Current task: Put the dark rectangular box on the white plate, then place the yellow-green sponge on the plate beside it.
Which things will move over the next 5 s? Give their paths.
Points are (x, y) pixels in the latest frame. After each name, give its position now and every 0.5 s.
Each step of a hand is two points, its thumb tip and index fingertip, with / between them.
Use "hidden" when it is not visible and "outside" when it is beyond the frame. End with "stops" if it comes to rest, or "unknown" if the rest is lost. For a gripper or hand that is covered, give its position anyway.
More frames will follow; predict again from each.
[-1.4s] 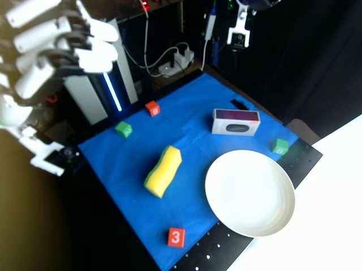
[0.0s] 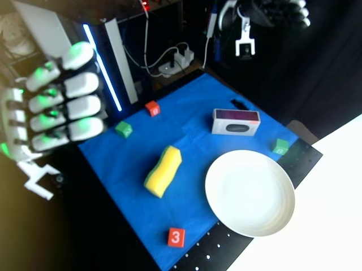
dark purple and white rectangular box: (236, 122) (236, 122) (236, 122) (235, 121) (236, 117) (250, 116) (262, 140) (265, 173) (251, 194) stops
left robot hand: (98, 67)/(92, 50) (108, 93)/(119, 90) (118, 118)/(146, 131) (123, 129)/(158, 148) (124, 131)/(160, 150) (127, 132)/(163, 153) (130, 134)/(166, 159) (133, 134)/(170, 161) (134, 132)/(171, 163) (133, 137)/(173, 158) (137, 137)/(183, 161)
right robot hand: (221, 29)/(304, 4) (219, 59)/(282, 56) (217, 90)/(260, 108) (218, 106)/(248, 134) (224, 109)/(241, 132) (239, 108)/(254, 130) (249, 132)/(269, 154) (255, 155)/(288, 185) (252, 157)/(295, 193) (223, 119)/(272, 145) (210, 89)/(253, 103)

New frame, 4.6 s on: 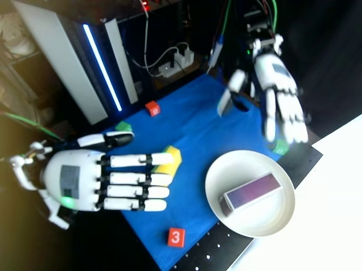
yellow-green sponge: (163, 172) (163, 172) (163, 172) (164, 171) (176, 161) (209, 152) (228, 153) (238, 163) (232, 167) (226, 168) (226, 168)
left robot hand: (132, 137)/(173, 158) (138, 138)/(183, 162) (149, 151)/(186, 169) (157, 163)/(184, 174) (166, 158)/(189, 166) (199, 151)/(223, 158) (219, 151)/(245, 161) (229, 149)/(272, 164) (228, 143)/(282, 158) (218, 133)/(278, 146) (166, 119)/(214, 126)
right robot hand: (221, 115)/(270, 141) (210, 88)/(253, 103) (211, 87)/(255, 97) (212, 86)/(256, 92) (210, 85)/(255, 91) (207, 81)/(256, 86) (207, 83)/(256, 88) (206, 84)/(257, 89) (206, 83)/(256, 89) (206, 81)/(257, 86) (206, 63)/(267, 56)

